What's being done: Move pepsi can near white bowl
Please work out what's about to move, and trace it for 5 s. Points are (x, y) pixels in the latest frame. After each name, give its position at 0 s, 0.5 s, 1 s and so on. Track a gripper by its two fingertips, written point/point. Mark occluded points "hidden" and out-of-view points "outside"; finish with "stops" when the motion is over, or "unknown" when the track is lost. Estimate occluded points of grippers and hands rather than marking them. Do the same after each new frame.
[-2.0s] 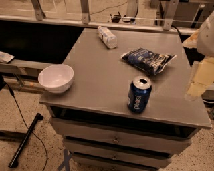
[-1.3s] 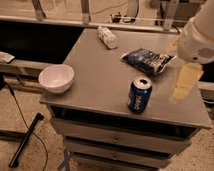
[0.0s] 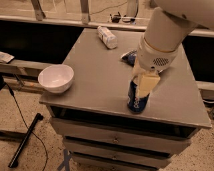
blue pepsi can: (139, 95) (139, 89) (139, 78) (126, 64) (107, 55) (95, 58) (86, 63) (80, 66) (79, 67) (91, 67) (106, 69)
robot gripper: (139, 96)/(134, 75) (139, 90)/(135, 73) (140, 80)/(135, 62) (127, 64)/(122, 49) (107, 55)/(103, 42) (95, 57)/(91, 44) (86, 62)/(82, 49) (80, 66)/(75, 50) (81, 68)/(72, 44) (89, 74)/(76, 34) (96, 80)/(85, 35)

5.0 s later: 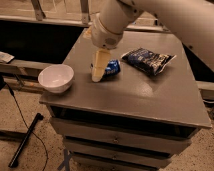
blue pepsi can: (106, 69) (110, 70) (112, 70) (112, 70) (112, 70) (112, 70) (112, 70) (111, 71) (106, 74) (104, 72) (102, 69)
robot gripper: (96, 80)/(85, 35) (109, 83)/(104, 36) (117, 83)/(116, 38) (123, 83)/(123, 39) (130, 82)/(131, 40) (127, 84)/(127, 46) (122, 89)/(121, 53) (120, 88)/(119, 58) (114, 82)/(113, 66) (113, 79)/(112, 63) (111, 77)/(110, 59)

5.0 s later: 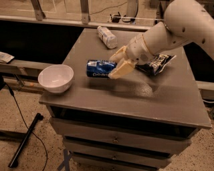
blue pepsi can: (102, 69) (95, 69) (89, 69) (86, 72) (85, 74) (85, 76) stops
white bowl: (56, 78) (56, 78) (55, 78) (52, 78) (50, 78) stops
robot gripper: (111, 77)/(110, 59) (105, 77)/(104, 60) (99, 77)/(97, 60) (96, 79)/(94, 62) (94, 82)/(93, 64) (94, 85)/(93, 65) (97, 91)/(94, 60) (102, 92)/(97, 57) (114, 89)/(110, 50) (129, 83)/(126, 42) (144, 77)/(141, 36)

